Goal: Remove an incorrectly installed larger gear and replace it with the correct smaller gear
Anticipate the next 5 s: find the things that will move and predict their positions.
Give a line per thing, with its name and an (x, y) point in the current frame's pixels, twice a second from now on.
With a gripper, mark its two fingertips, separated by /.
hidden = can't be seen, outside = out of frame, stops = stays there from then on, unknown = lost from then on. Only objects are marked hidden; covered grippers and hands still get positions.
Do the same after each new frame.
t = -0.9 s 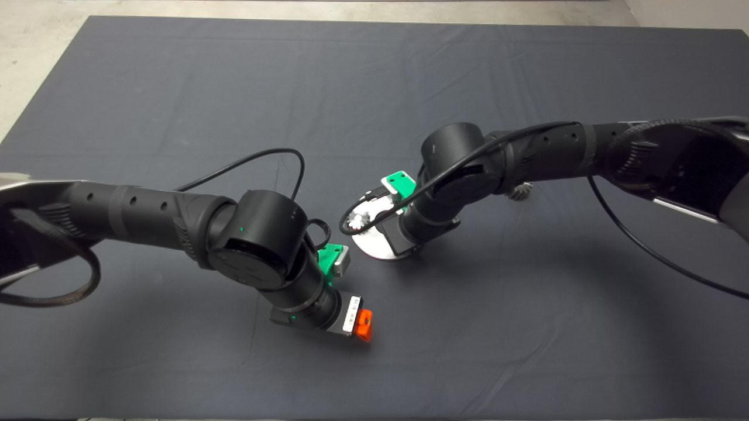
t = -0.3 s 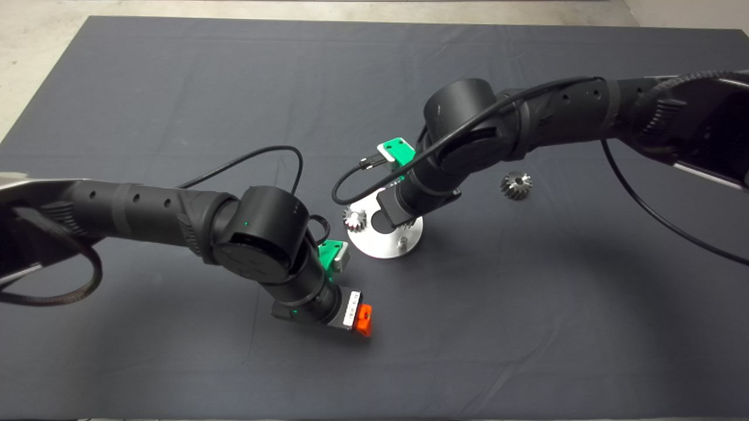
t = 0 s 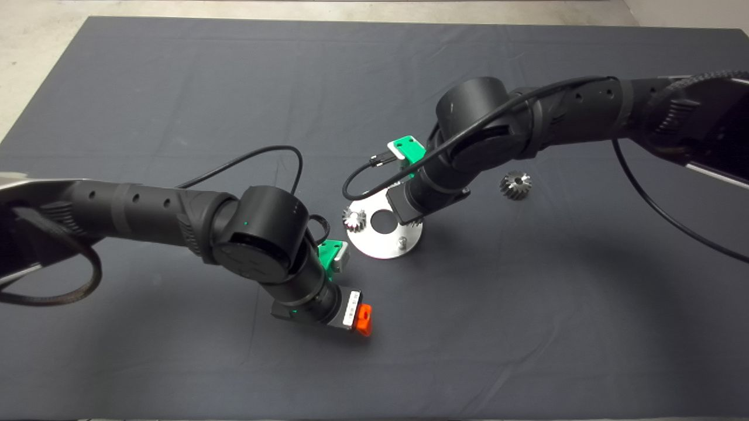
small silver gear: (413, 216) (412, 223) (414, 230) (415, 227) (416, 209) (413, 219) (411, 225) (409, 232) (407, 236) stops
left gripper: (370, 323)/(367, 334) (370, 323)/(368, 334) (372, 322)/(370, 333) (377, 321)/(375, 332) (379, 315)/(377, 327) stops
right gripper: (404, 219)/(423, 209) (404, 226)/(421, 216) (405, 236)/(424, 223) (405, 232)/(424, 220) (407, 213)/(426, 202) (403, 222)/(422, 212) (401, 229)/(420, 218) (399, 235)/(418, 225) (398, 240)/(417, 229) stops

